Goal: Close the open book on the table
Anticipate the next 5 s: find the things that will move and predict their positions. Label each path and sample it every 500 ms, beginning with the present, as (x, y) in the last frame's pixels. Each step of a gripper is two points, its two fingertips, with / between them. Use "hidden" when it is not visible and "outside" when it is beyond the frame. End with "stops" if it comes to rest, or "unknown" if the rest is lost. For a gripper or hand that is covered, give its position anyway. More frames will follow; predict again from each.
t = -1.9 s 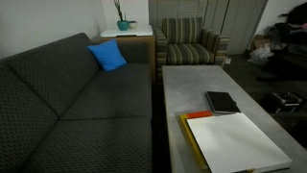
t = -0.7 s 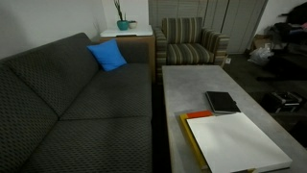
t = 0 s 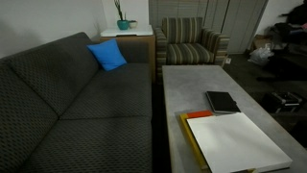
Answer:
gripper: outside (300, 4)/outside (245, 64)/(230, 54) (224, 102)/(208, 94) (223, 100)/(207, 92) (215, 129)/(196, 123) (208, 150)/(186, 145) (208, 162)/(184, 158) (208, 161)/(184, 158) (199, 139)/(179, 140) (205, 125)/(187, 126)

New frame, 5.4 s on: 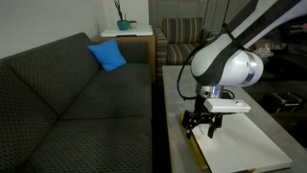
black book with yellow spine: (235, 142) (235, 142) (235, 142) (235, 142) (235, 142) (235, 142) (235, 142) (235, 142) (236, 142) (238, 141) (240, 139)
gripper: (209, 137)/(189, 138) (203, 154)/(182, 155) (197, 164)/(175, 165) outside outside outside outside outside (208, 170)/(208, 170) (209, 168)/(209, 168) (212, 158)/(211, 158)

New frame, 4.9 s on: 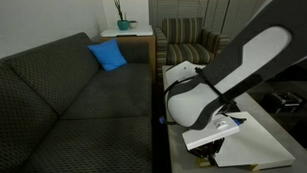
black book with yellow spine: (239, 140) (243, 137) (247, 135) (251, 134) (256, 133) (261, 133) (261, 136) stops
gripper: (211, 162)/(211, 162) (212, 149)/(212, 149) (215, 143)/(215, 143) (221, 138)/(221, 139) (236, 140)/(236, 140) (257, 140)/(257, 140) (271, 135)/(270, 135) (269, 134)/(269, 134) (240, 119)/(240, 119) (241, 105)/(233, 106) (258, 104)/(234, 110)

